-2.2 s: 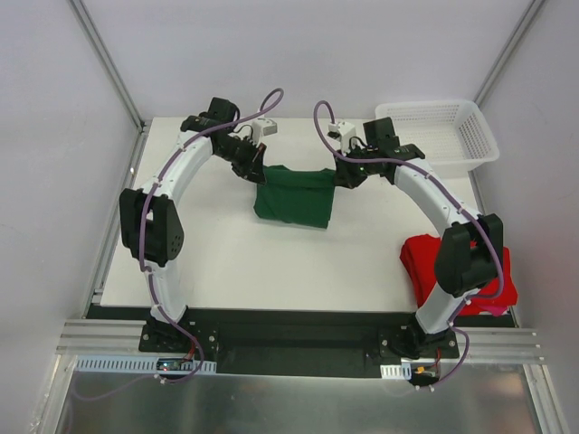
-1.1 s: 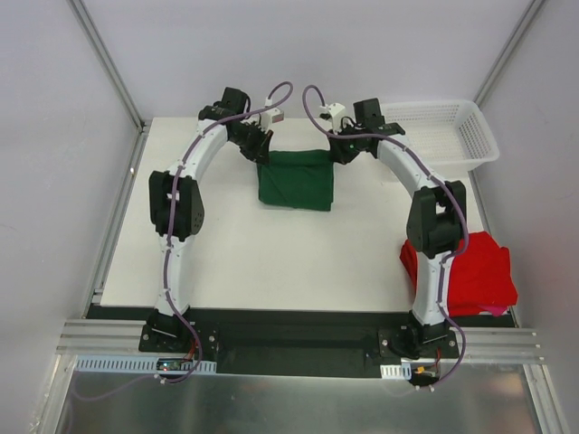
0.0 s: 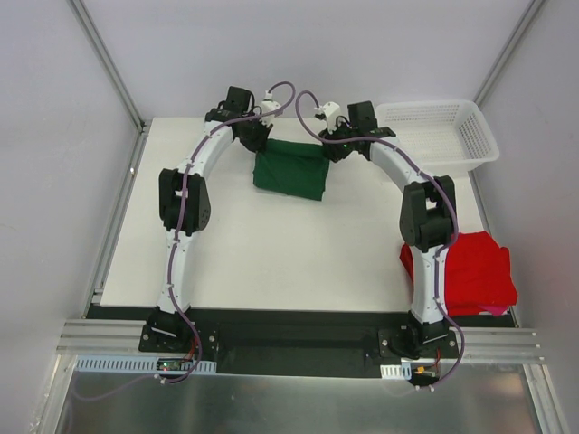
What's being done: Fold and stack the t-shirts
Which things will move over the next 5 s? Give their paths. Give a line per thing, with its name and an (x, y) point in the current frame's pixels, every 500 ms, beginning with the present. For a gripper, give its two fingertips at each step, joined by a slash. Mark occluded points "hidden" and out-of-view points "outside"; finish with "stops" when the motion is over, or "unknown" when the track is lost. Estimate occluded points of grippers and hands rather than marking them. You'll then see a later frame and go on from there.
green t-shirt: (290, 169) (290, 166) (289, 166) (289, 166) (290, 167) (290, 167) (279, 180) (269, 199) (268, 213) stops
robot's left gripper: (263, 148)/(264, 149) (240, 143)/(262, 159) (250, 138)/(273, 152) (274, 144)/(293, 159) (289, 160)/(305, 177) (287, 160)/(302, 178) (280, 173)/(296, 187) (265, 206)/(285, 210) (262, 194)/(283, 198) (230, 211)/(253, 222) (229, 191)/(248, 213)
robot's right gripper: (325, 155)/(330, 149) (326, 171)/(345, 153) (314, 149)/(333, 133) (327, 162)/(347, 150) (334, 169)/(354, 154) (341, 176)/(360, 161) (345, 183)/(364, 167) (345, 185)/(363, 168) (339, 195)/(356, 178) (329, 196)/(344, 180) (328, 202)/(342, 186)

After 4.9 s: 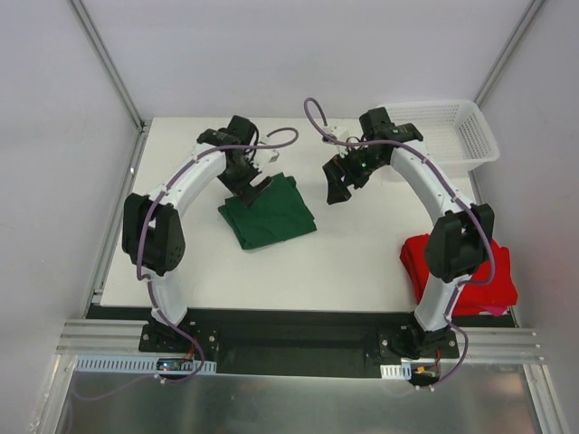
green t-shirt: (268, 213) (268, 213) (268, 213) (270, 213) (273, 215) (274, 216) (274, 217) (274, 218) (274, 218) (273, 226) (269, 226)
robot's left gripper: (228, 185)/(248, 206) (220, 205)/(237, 231) (228, 201)/(245, 227) (234, 204)/(250, 230) (240, 218)/(255, 243) (249, 215)/(264, 240) (257, 191)/(273, 218) (276, 225)/(282, 232) (271, 219)/(277, 225) (269, 234)/(275, 241) (262, 234)/(268, 241)
robot's right gripper: (328, 202)/(343, 186) (323, 197)/(337, 182) (315, 193)/(330, 183) (304, 173)/(321, 169) (302, 172)/(317, 169) (315, 170)/(330, 170) (317, 169)/(332, 168) (323, 167)/(337, 168) stops

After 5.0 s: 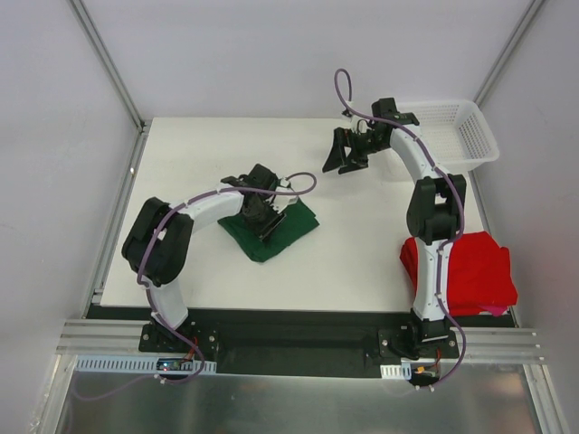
green t-shirt: (269, 226) (234, 222) (211, 217) (200, 214) (199, 208) (198, 205) (198, 205) (198, 205) (198, 205) (198, 205) (191, 213)
robot's left gripper: (258, 233)/(264, 240) (224, 232)/(232, 238) (195, 219)/(205, 224) (187, 220)/(195, 231) (193, 212)/(191, 225) (201, 137)/(202, 154) (203, 183)/(214, 201) (197, 203)/(208, 219) (187, 189)/(198, 206) (191, 196)/(201, 212) (190, 198)/(199, 215)
robot's right gripper: (324, 171)/(339, 172) (330, 169)/(345, 170) (335, 171)/(351, 171) (336, 172)/(352, 172) (337, 175)/(353, 174) (337, 176)/(353, 174) (335, 178)/(351, 175) (336, 181)/(351, 179) stops

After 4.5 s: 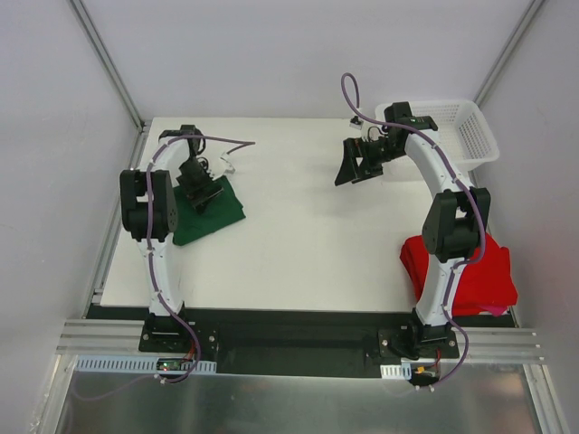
green t-shirt: (198, 205) (191, 214) (184, 224) (183, 241) stops
robot's left gripper: (191, 196)/(201, 213) (190, 198)/(198, 215) (182, 215)/(180, 235) (177, 225)/(172, 247) (150, 96)/(178, 126) (177, 152)/(203, 166) (176, 151)/(203, 166) (181, 151)/(207, 168) (187, 153)/(212, 173) (184, 155)/(209, 175) (181, 150)/(207, 171)
robot's right gripper: (336, 184)/(352, 181) (336, 184)/(352, 182) (334, 186)/(350, 182) (333, 188)/(350, 182) (380, 175)/(397, 148) (492, 228)/(525, 210) (450, 269)/(485, 274) (444, 273)/(477, 271) (459, 264)/(490, 257) (451, 273)/(481, 268) (447, 278)/(476, 273)

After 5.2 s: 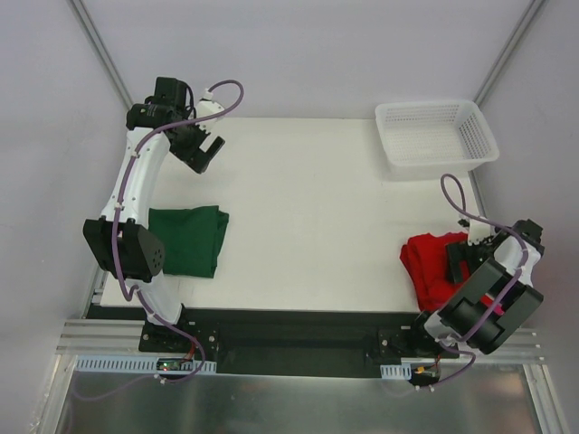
red folded t-shirt stack: (458, 272) (444, 248) (411, 227) (385, 220) (361, 217) (337, 214) (321, 221) (317, 226) (318, 227) (317, 227) (317, 231)
robot's right gripper: (447, 277)/(476, 272) (435, 251)/(461, 242) (401, 227)/(424, 216) (379, 217)/(401, 207) (360, 215)/(381, 203) (330, 213)/(350, 201) (317, 226)/(333, 208) (321, 233)/(328, 211) (328, 233)/(326, 209) (318, 234)/(327, 212) (309, 229)/(330, 219)

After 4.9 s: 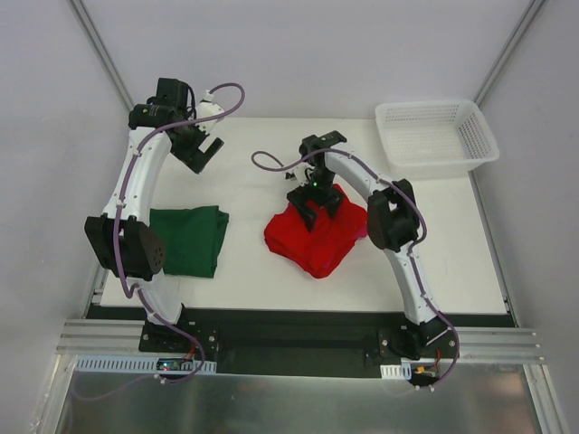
robot's left gripper: (177, 146)/(202, 168) (175, 147)/(200, 169) (168, 143)/(195, 165) (135, 151)/(168, 170) (135, 155)/(168, 174) (135, 156)/(168, 175) (139, 153)/(171, 172) (141, 151)/(173, 169) (143, 151)/(174, 169) stops
robot's right gripper: (311, 232)/(330, 219) (306, 220)/(329, 220) (321, 217)/(335, 197) (357, 226)/(342, 201) (330, 214)/(312, 190) (312, 212)/(292, 187) (311, 211)/(326, 196) (300, 199)/(319, 213) (297, 192)/(318, 207) (330, 198)/(330, 169) (342, 209)/(326, 180)

